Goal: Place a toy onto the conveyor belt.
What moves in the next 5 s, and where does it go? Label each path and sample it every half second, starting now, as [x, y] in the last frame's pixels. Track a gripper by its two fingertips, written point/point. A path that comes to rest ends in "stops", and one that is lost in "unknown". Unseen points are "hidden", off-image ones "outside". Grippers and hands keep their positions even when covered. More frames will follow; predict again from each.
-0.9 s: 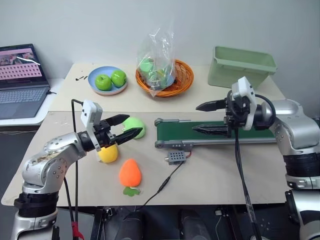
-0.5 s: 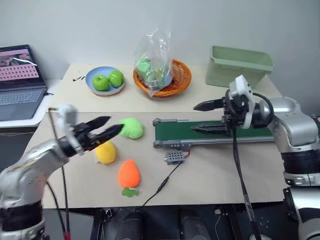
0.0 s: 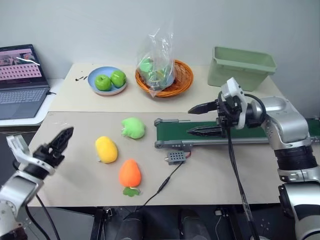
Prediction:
yellow plush toy: [106, 149] [106, 149] [109, 149] [112, 148] [128, 136] [123, 129] [143, 124] [161, 121] [171, 125] [184, 128] [208, 126]
left gripper: [70, 130]/[74, 127] [92, 154]/[95, 140] [105, 151]/[108, 137] [110, 152]/[113, 145] [126, 140]/[129, 136] [121, 128]/[122, 134] [142, 123]/[141, 129] [162, 119]/[158, 126] [169, 118]/[163, 130] [170, 115]/[163, 133] [146, 122]/[151, 142]
right gripper: [187, 112]/[186, 131] [189, 112]/[187, 131] [193, 110]/[190, 130] [194, 109]/[191, 128] [191, 106]/[189, 127] [194, 106]/[190, 126] [195, 106]/[190, 126] [197, 107]/[190, 127] [201, 107]/[194, 127] [204, 107]/[197, 126] [199, 107]/[193, 126]

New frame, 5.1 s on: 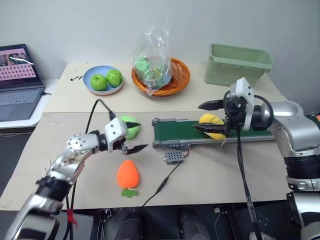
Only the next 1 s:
yellow plush toy: [213, 126] [243, 127] [270, 129]
left gripper: [141, 124]/[149, 145] [131, 118]/[144, 134] [125, 116]/[138, 129]

